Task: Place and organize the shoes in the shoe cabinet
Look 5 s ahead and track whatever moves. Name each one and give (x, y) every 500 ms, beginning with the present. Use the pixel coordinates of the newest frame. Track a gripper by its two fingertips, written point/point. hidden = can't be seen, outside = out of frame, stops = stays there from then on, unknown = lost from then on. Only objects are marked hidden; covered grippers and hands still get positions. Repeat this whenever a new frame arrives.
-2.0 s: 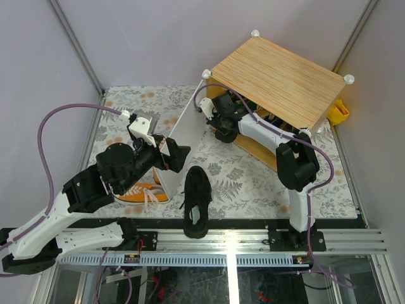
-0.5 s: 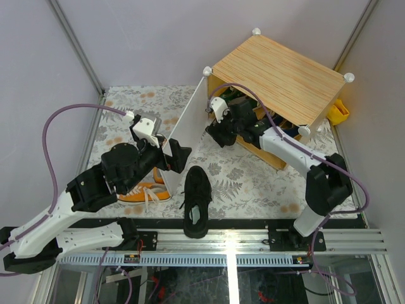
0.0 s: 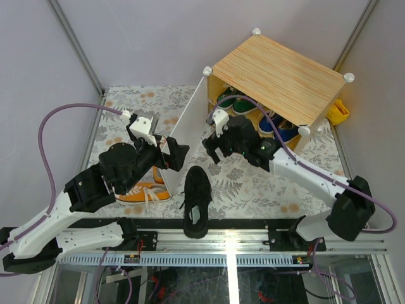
black shoe: (233, 122) (233, 122) (233, 121) (234, 120) (234, 120) hidden hidden hidden hidden hidden (232, 108)
robot's left gripper: (164, 136)/(189, 145) (161, 136)/(185, 145) (156, 138)/(181, 146) (156, 140)/(180, 148) (154, 139)/(179, 148) (151, 139)/(177, 147) stops
robot's right gripper: (208, 152)/(224, 137) (221, 175)/(241, 170) (213, 152)/(234, 151) (217, 138)/(237, 139) (221, 132)/(232, 133) (219, 128)/(229, 128) (218, 121)/(228, 121) (220, 117)/(230, 117) (216, 116)/(231, 117) (212, 119)/(230, 118) (211, 129)/(232, 126)

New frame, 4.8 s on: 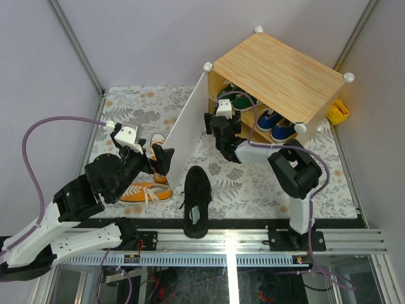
black shoe: (197, 201) (197, 201) (197, 201) (197, 202) (199, 203) (200, 201) (221, 176) (234, 159) (237, 148) (240, 140) (239, 140)
robot's right gripper: (214, 121)/(234, 120) (200, 170)/(219, 160) (200, 204)/(217, 191) (197, 210)/(214, 197) (195, 215)/(212, 201) (201, 202)/(206, 199) (232, 170)/(233, 170) (248, 152)/(249, 152) (241, 134)/(251, 134) (235, 137)/(254, 137) (220, 146)/(239, 140)

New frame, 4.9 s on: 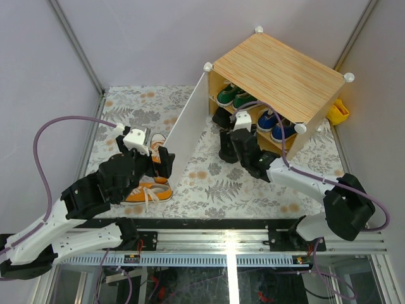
black shoe: (239, 140) (239, 140) (239, 139) (241, 135) (243, 130) (246, 125) (247, 124) hidden hidden hidden hidden
robot's right gripper: (224, 141)/(244, 138) (216, 146)/(231, 137) (221, 149)/(231, 142) (229, 144)/(229, 144) (231, 132)/(232, 131) (238, 124)/(238, 124) (241, 122)/(241, 122) (240, 120)/(240, 119) (238, 123)/(241, 118) (228, 134)/(237, 123) (229, 135)/(242, 122)

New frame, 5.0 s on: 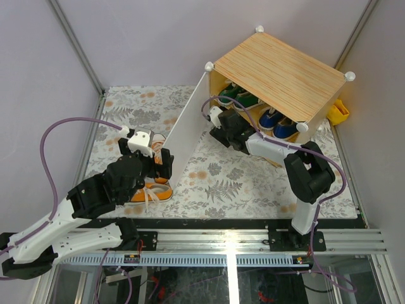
robot's left gripper: (149, 149)/(175, 156) (149, 150)/(175, 157) (149, 151)/(175, 157) (149, 149)/(175, 156) (147, 147)/(173, 153) (148, 147)/(173, 154) (154, 148)/(179, 156) (148, 146)/(174, 153) (149, 146)/(175, 153) (153, 143)/(179, 150) (133, 131)/(158, 134)
robot's right gripper: (229, 135)/(241, 122) (235, 134)/(246, 119) (231, 136)/(241, 120) (219, 144)/(234, 130) (208, 142)/(226, 135) (216, 134)/(230, 129) (217, 129)/(220, 128) (223, 122)/(225, 121) (222, 123)/(225, 121) (210, 136)/(220, 128) (206, 154)/(220, 140)

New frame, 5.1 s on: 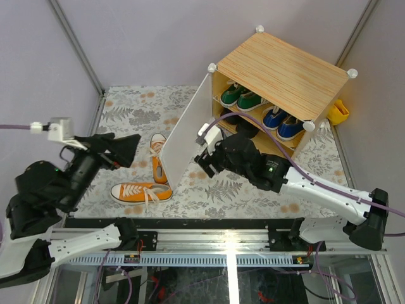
orange sneaker: (142, 193) (142, 193) (142, 193) (142, 192) (141, 191) (156, 211) (187, 218) (232, 186) (259, 167) (264, 152) (264, 136)
robot's left gripper: (118, 132)/(141, 133) (105, 139)/(123, 136) (95, 143)/(111, 141) (99, 145)/(115, 142) (102, 146)/(119, 144) (100, 146)/(117, 144) (105, 144)/(122, 142) (116, 142)/(134, 142) (118, 142)/(137, 142) (118, 142)/(137, 143) (114, 141)/(135, 142)
robot's right gripper: (197, 162)/(210, 145) (154, 197)/(160, 175) (158, 213)/(160, 194) (157, 209)/(159, 191) (159, 200)/(160, 196) (170, 216)/(170, 216) (202, 238)/(202, 238) (234, 202)/(235, 202) (250, 183)/(250, 183) (256, 160)/(257, 160) (253, 142)/(253, 142)

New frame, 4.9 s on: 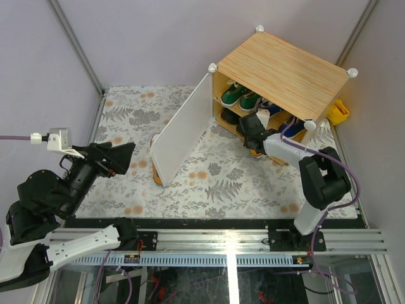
orange sneaker: (264, 136) (264, 138) (258, 148) stops
robot's left gripper: (115, 142)/(135, 142) (114, 142)/(136, 142) (115, 143)/(137, 143) (114, 144)/(136, 144) (111, 146)/(132, 145) (108, 149)/(128, 142) (135, 135)/(155, 126) (119, 117)/(131, 104) (142, 160)/(152, 151) (151, 177)/(162, 169) (157, 175)/(160, 173)
robot's right gripper: (253, 143)/(253, 143) (246, 137)/(255, 140) (233, 141)/(248, 144) (212, 165)/(229, 162) (220, 164)/(236, 159) (199, 138)/(217, 131) (209, 150)/(226, 141) (217, 159)/(233, 151) (218, 166)/(234, 157) (216, 167)/(232, 159) (217, 170)/(233, 162)

